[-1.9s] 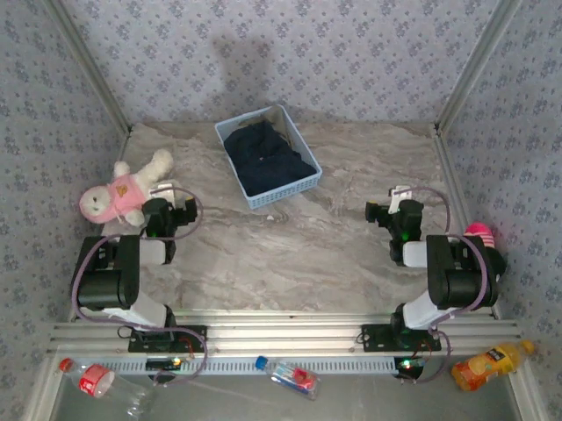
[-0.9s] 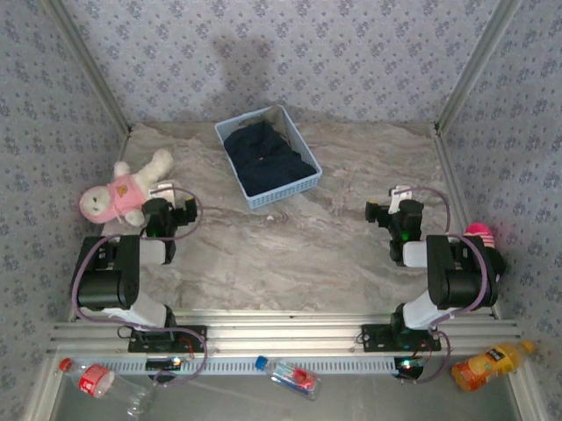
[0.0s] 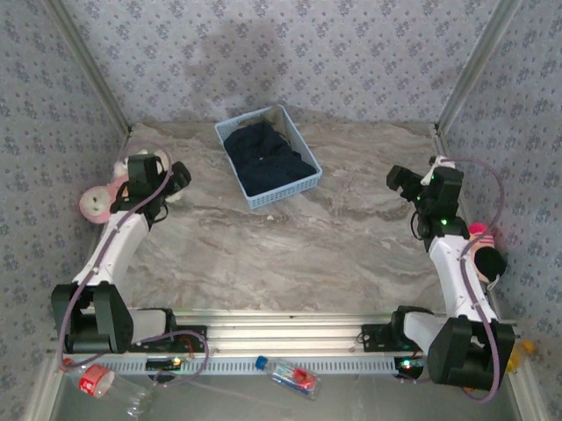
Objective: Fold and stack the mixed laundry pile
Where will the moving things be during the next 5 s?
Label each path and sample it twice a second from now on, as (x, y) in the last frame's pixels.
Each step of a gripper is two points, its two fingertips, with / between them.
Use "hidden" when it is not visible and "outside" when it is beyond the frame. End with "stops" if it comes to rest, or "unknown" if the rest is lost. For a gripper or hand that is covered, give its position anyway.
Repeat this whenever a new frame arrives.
light blue laundry basket: (269, 157) (269, 157) (269, 157) (283, 158) (318, 160) (354, 163) (388, 167) (422, 174) (430, 175) stops
navy T-shirt: (266, 160) (266, 160) (266, 160) (280, 160) (314, 162) (348, 163) (383, 167) (418, 175) (426, 178) (426, 177) (410, 116)
grey-olive garment: (269, 145) (269, 145) (269, 145) (284, 146) (322, 150) (360, 154) (393, 158) (418, 163) (424, 166) stops
robot's left gripper: (153, 188)/(180, 171) (186, 212)/(210, 193) (190, 206)/(216, 190) (192, 203)/(218, 188) (212, 199)/(237, 185) (222, 192)/(247, 179) (217, 202)/(243, 188) (221, 193)/(247, 180) (232, 190)/(258, 178) (227, 192)/(254, 180) (216, 189)/(241, 174)
robot's right gripper: (396, 170)/(425, 184) (320, 174)/(342, 180) (309, 159)/(321, 157) (315, 164)/(316, 164) (384, 181)/(387, 181) (346, 167)/(370, 162) (336, 176)/(349, 176) (391, 197)/(401, 199) (419, 183)/(441, 195) (433, 169)/(433, 169) (410, 63)/(410, 63)

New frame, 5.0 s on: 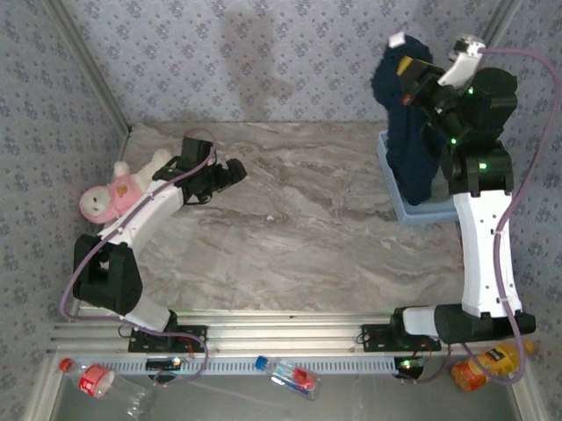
navy T-shirt: (410, 116) (298, 143) (269, 197) (269, 197) (272, 195) (277, 189) (296, 172) (308, 168) (298, 185) (296, 191) (299, 191)
robot's left gripper: (216, 189)/(241, 174) (197, 199)/(221, 181) (196, 215)/(222, 201) (210, 265)/(231, 263) (225, 241)/(225, 241) (217, 220)/(218, 220) (195, 139)/(195, 139) (205, 150)/(205, 150) (216, 200)/(217, 200) (218, 208)/(219, 207) (217, 210)/(217, 209)
robot's right gripper: (408, 61)/(408, 61) (322, 73)/(323, 73) (342, 173)/(365, 184) (322, 204)/(347, 211) (320, 189)/(344, 197) (332, 184)/(332, 184) (364, 123)/(364, 123) (365, 124)/(365, 124) (343, 173)/(361, 181) (352, 213)/(367, 219) (365, 207)/(366, 207)

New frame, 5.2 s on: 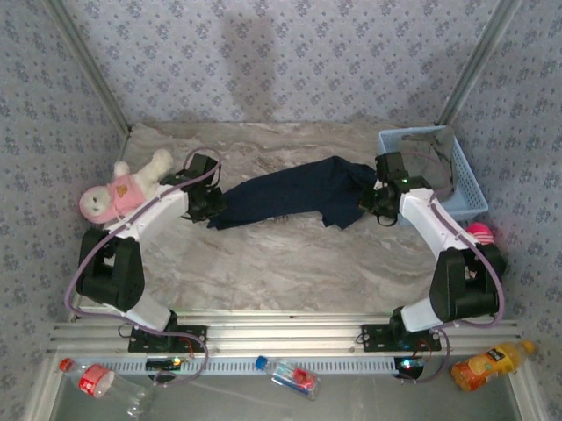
navy T-shirt: (300, 191) (296, 167) (278, 97) (281, 162) (267, 190) (280, 131) (299, 70) (292, 172) (290, 213) (290, 213) (285, 213)
robot's left gripper: (214, 211)/(214, 210) (203, 118)/(203, 118) (186, 44)/(187, 44) (197, 190)/(198, 189) (202, 214)/(202, 213) (201, 83)/(201, 83) (173, 48)/(174, 47) (192, 261)/(211, 246) (199, 203)/(219, 189) (222, 175)/(230, 171) (200, 188)/(206, 182)
robot's right gripper: (366, 206)/(366, 206) (347, 99)/(347, 99) (372, 27)/(372, 27) (359, 145)/(359, 145) (354, 202)/(354, 202) (349, 57)/(349, 58) (399, 23)/(399, 23) (360, 228)/(364, 234) (363, 205)/(376, 218) (341, 180)/(348, 185) (339, 172)/(348, 179)

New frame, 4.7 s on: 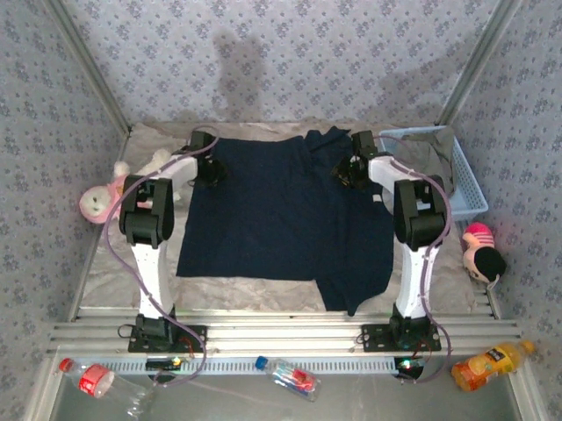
navy T-shirt: (290, 213) (282, 214) (278, 214) (279, 202) (279, 193) stops
robot's left gripper: (216, 182)/(223, 177) (194, 194)/(204, 185) (206, 203)/(224, 192) (208, 213)/(225, 203) (206, 180)/(227, 170) (247, 201)/(273, 197) (296, 243)/(313, 246) (303, 246)/(304, 247) (300, 245)/(306, 247) (288, 230)/(304, 233) (300, 259)/(312, 270)
robot's right gripper: (336, 175)/(343, 179) (337, 164)/(348, 171) (331, 183)/(346, 189) (329, 194)/(343, 200) (331, 153)/(346, 160) (356, 213)/(373, 220) (357, 238)/(368, 244) (360, 240)/(361, 241) (361, 217)/(377, 226) (359, 244)/(373, 249) (351, 254)/(363, 258)

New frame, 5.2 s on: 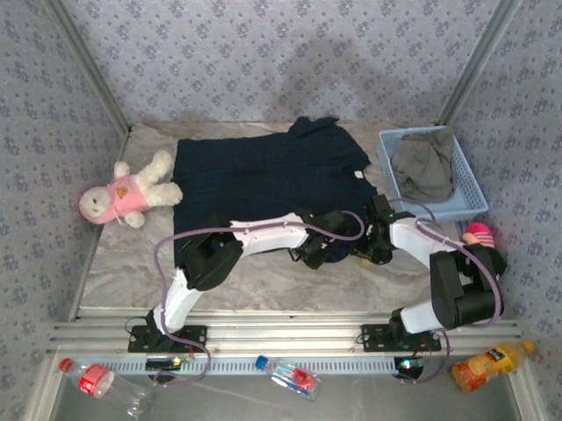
navy T-shirt: (276, 195) (276, 195) (276, 196) (277, 197) (278, 198) (278, 199) (279, 199) (281, 196) (284, 191) stops
robot's left gripper: (306, 256)/(312, 261) (307, 258)/(307, 258) (293, 254)/(307, 264) (254, 215)/(272, 217) (242, 222)/(259, 221) (238, 206)/(263, 204) (193, 209)/(217, 200) (206, 197)/(227, 188) (207, 192)/(235, 184) (204, 226)/(234, 218) (185, 243)/(211, 231)
robot's right gripper: (355, 254)/(363, 257) (367, 234)/(367, 234) (355, 209)/(372, 216) (351, 240)/(356, 241) (350, 260)/(355, 261) (349, 232)/(359, 236) (327, 201)/(343, 207) (340, 176)/(354, 186) (350, 192)/(368, 199) (356, 251)/(375, 256) (368, 258)/(372, 259)

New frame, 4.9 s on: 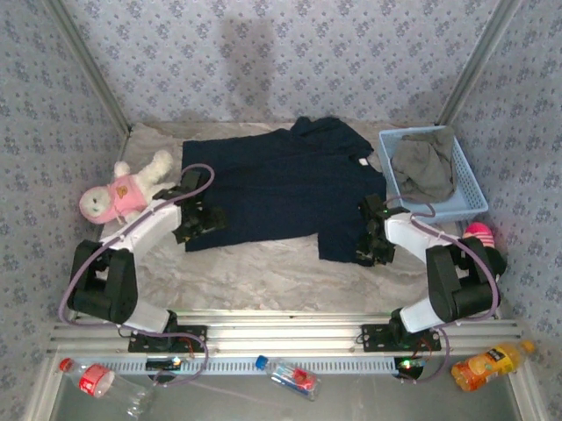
navy T-shirt: (286, 189) (284, 191) (284, 191) (285, 191) (285, 186) (284, 171) (284, 168) (282, 175) (279, 181) (277, 188) (272, 199)
robot's left gripper: (190, 235)/(219, 224) (183, 261)/(203, 251) (192, 258)/(201, 254) (199, 251)/(199, 251) (197, 222)/(197, 222) (187, 189)/(187, 188) (173, 177)/(200, 164) (209, 189)/(222, 184) (216, 201)/(228, 196) (216, 231)/(231, 225) (196, 254)/(222, 245)
robot's right gripper: (364, 257)/(374, 260) (366, 256)/(367, 256) (364, 254)/(365, 254) (364, 253)/(364, 253) (363, 229)/(364, 230) (348, 166)/(348, 166) (336, 142)/(353, 148) (346, 182)/(355, 186) (351, 192)/(358, 195) (368, 218)/(375, 221) (366, 231)/(373, 234)

